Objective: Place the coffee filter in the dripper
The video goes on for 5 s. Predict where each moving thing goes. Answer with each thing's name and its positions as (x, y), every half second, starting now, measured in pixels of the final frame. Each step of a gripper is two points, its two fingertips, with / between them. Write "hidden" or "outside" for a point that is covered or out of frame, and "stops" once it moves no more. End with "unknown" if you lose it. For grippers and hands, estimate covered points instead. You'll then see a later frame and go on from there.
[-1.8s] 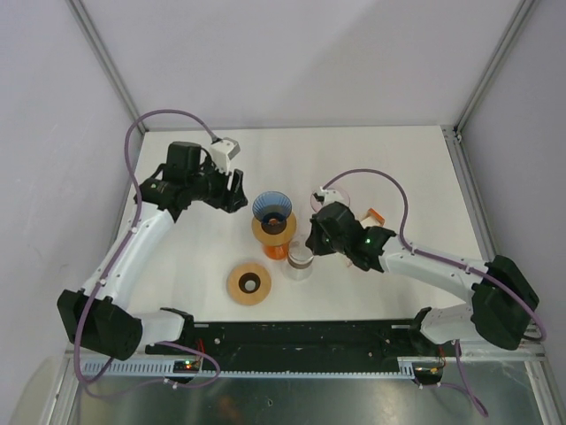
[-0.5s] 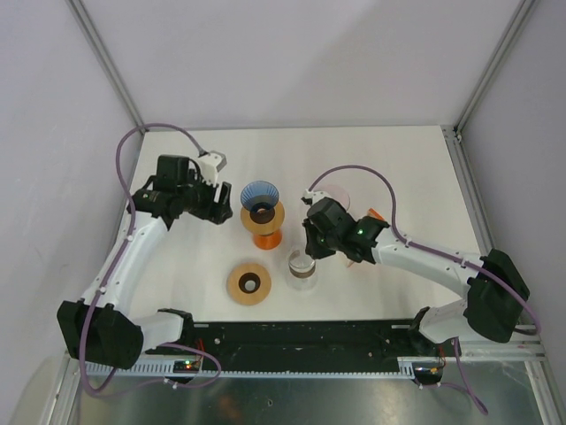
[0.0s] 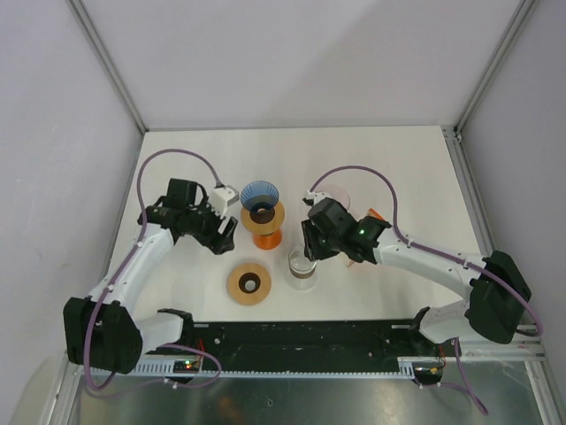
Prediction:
wooden ring dripper holder: (249, 283) (249, 283) (249, 283) (248, 285) (247, 288) (255, 270) (263, 244) (277, 227) (293, 216) (308, 215) (307, 212)
left gripper: (218, 254)/(233, 247) (233, 288)/(251, 280) (240, 293)/(257, 284) (240, 289)/(255, 282) (238, 284)/(250, 278) (239, 266)/(252, 261) (238, 247)/(254, 237) (238, 239)/(258, 220) (238, 229)/(260, 208) (248, 213)/(264, 201) (271, 203)/(276, 196)
right gripper: (304, 252)/(312, 260) (302, 244)/(313, 256) (305, 242)/(315, 254) (305, 240)/(316, 254) (306, 238)/(317, 253) (293, 242)/(313, 257) (284, 241)/(305, 251) (293, 230)/(304, 237) (303, 223)/(307, 227) (313, 222)/(316, 227) (318, 221)/(319, 226)

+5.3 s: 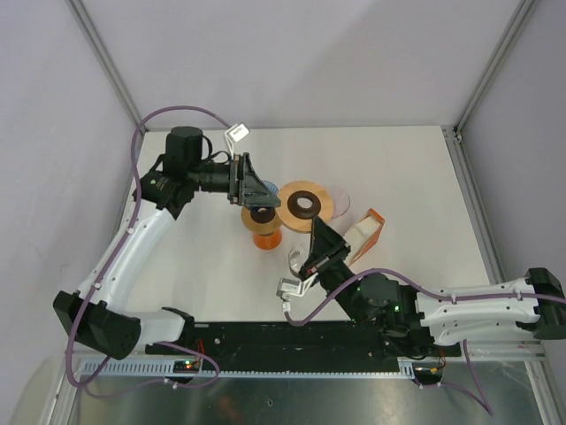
wooden ring dripper holder: (304, 206) (300, 209) (298, 211) (296, 215) (296, 217) (296, 219) (299, 227) (304, 241) (304, 251) (305, 253) (306, 255)
left gripper: (277, 207)/(281, 203) (277, 210)/(281, 207) (275, 212)/(278, 209) (274, 215)/(278, 212) (275, 217)/(278, 215) (275, 219)/(277, 216) (273, 217)/(277, 213) (271, 211)/(276, 205) stops
right gripper: (315, 217)/(316, 222) (311, 220)/(310, 229) (319, 217)/(303, 251) (340, 184)/(324, 207) (325, 188)/(318, 201) (311, 198)/(308, 207) (310, 209)/(308, 212) (314, 222)/(312, 226) (312, 232)/(311, 236) (313, 234)/(312, 238) (314, 236)/(313, 241)

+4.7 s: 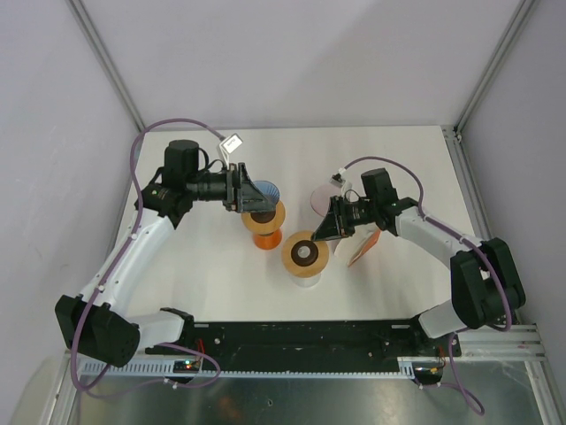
pink transparent dripper cone: (330, 203) (330, 203) (330, 203) (330, 203) (330, 203) (330, 203) (330, 203) (328, 199) (326, 192) (327, 181) (308, 221)
left gripper: (271, 211)/(276, 205) (271, 211)/(276, 205) (270, 211)/(276, 206) (266, 209)/(272, 202) (243, 201)/(257, 187) (238, 200)/(253, 184) (238, 200)/(253, 184) (239, 201)/(254, 185) (240, 201)/(255, 186) (244, 203)/(259, 189) (260, 213)/(276, 200)
right gripper: (313, 235)/(312, 239) (314, 236)/(313, 242) (317, 230)/(315, 237) (328, 209)/(326, 218) (349, 195)/(354, 206) (348, 196)/(354, 207) (339, 191)/(344, 202) (338, 187)/(342, 195) (340, 182)/(343, 187) (343, 172)/(346, 176) (321, 208)/(324, 213)

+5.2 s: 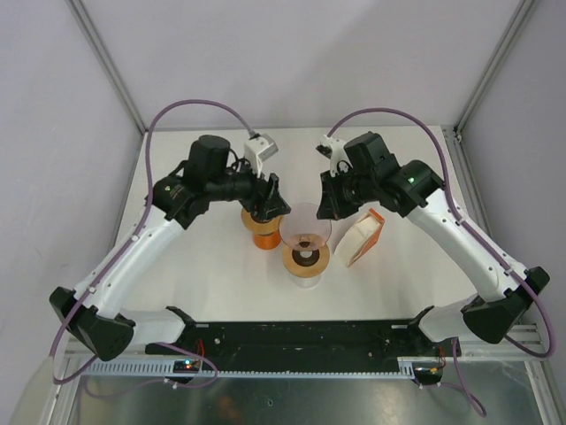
left gripper: (268, 220)/(290, 210) (272, 225)/(294, 218) (277, 232)/(298, 226) (280, 229)/(296, 223) (284, 226)/(295, 220) (287, 224)/(295, 219) stops
right gripper: (317, 214)/(321, 219) (317, 219)/(320, 223) (317, 218)/(321, 222) (317, 220)/(321, 224) (317, 222)/(321, 226) (318, 224)/(322, 228) stops

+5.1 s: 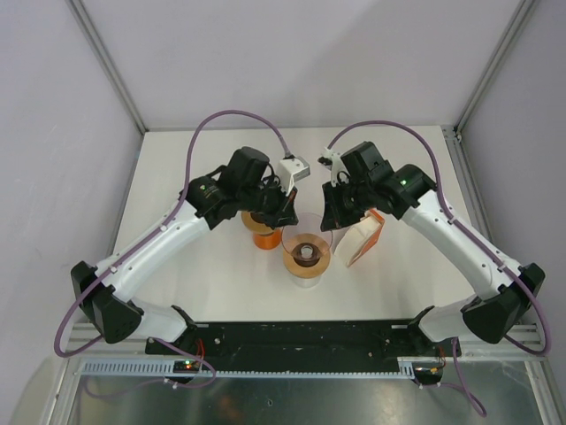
left gripper: (290, 226)/(298, 221) (290, 226)/(298, 221) (288, 225)/(296, 221) (287, 225)/(295, 220) (287, 226)/(295, 221) (286, 226)/(295, 221) (283, 227)/(297, 221) (282, 227)/(300, 219) (276, 224)/(297, 214) (253, 209)/(270, 195) (235, 199)/(248, 182)
right gripper: (321, 226)/(325, 230) (321, 225)/(325, 229) (319, 224)/(323, 228) (318, 224)/(321, 228) (318, 225)/(322, 229) (317, 224)/(321, 229) (315, 220)/(320, 225) (312, 210)/(322, 220) (315, 204)/(329, 216) (340, 212)/(355, 220) (357, 226)/(372, 232)

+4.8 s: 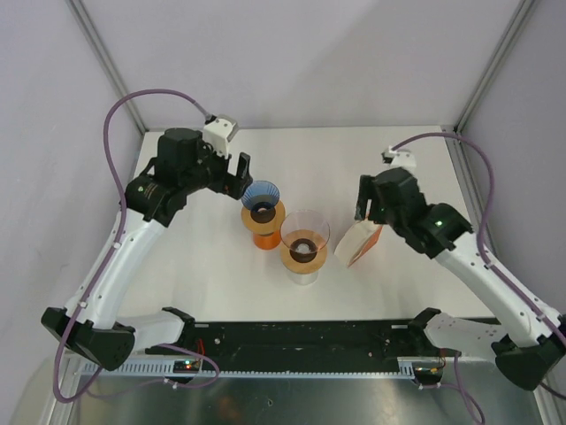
left gripper: (237, 198)/(251, 182) (234, 199)/(246, 182) (233, 198)/(246, 181) (233, 202)/(244, 184) (230, 207)/(241, 189) stops
right gripper: (356, 217)/(372, 223) (359, 228)/(371, 235) (361, 228)/(371, 235) (355, 221)/(361, 236) (355, 229)/(358, 251) (355, 232)/(358, 250) (355, 233)/(357, 247) (354, 232)/(356, 244) stops

